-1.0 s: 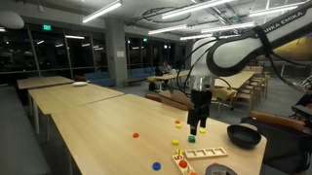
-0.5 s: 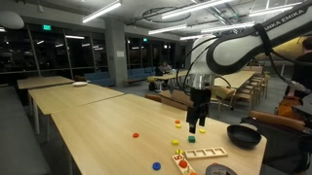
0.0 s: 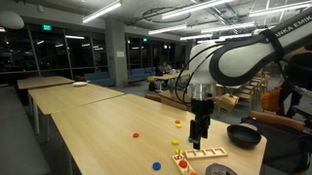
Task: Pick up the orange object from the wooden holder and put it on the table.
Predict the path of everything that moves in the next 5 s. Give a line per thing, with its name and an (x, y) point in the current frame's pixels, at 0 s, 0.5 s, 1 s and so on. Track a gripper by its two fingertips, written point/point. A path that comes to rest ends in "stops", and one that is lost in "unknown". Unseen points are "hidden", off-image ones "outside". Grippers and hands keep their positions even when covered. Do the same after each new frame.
gripper: (204, 138)/(197, 148) (204, 159)/outside (200, 171)/outside (199, 172)/outside (200, 172)/outside (198, 173)/outside (196, 172)/outside (196, 172)/outside (195, 173)/outside outside outside

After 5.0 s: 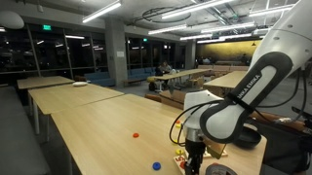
gripper: outside (198, 172)/outside outside outside outside outside outside outside (187, 173)/outside (206, 142)/(201, 160) (228, 124)/(221, 138)

